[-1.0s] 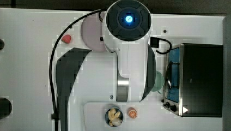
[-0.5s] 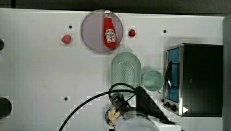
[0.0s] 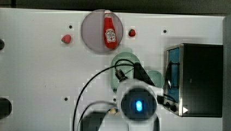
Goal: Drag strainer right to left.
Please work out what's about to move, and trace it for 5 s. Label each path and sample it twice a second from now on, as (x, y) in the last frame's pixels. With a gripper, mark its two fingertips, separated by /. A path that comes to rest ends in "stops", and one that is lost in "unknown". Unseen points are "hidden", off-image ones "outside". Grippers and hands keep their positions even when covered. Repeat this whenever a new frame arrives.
green oval strainer: (126, 74) (126, 74) (126, 74) (115, 76) (118, 75) (106, 77) (93, 77) (85, 75) (75, 76) (63, 78) (57, 77)
gripper: (134, 96)/(122, 78) (124, 96)/(119, 80) (115, 83)/(112, 68) (113, 86)/(111, 72) (107, 83)/(106, 68) (96, 85)/(95, 71) (85, 85)/(84, 71) (76, 83)/(75, 68) (66, 86)/(66, 71) (51, 83)/(52, 69) (47, 84)/(48, 70)

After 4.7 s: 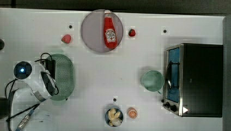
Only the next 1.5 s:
green oval strainer: (59, 77) (56, 78) (52, 78) (49, 79)
gripper: (49, 82)/(50, 68) (45, 84)/(45, 70) (39, 85)/(40, 70) (42, 86)/(43, 72)

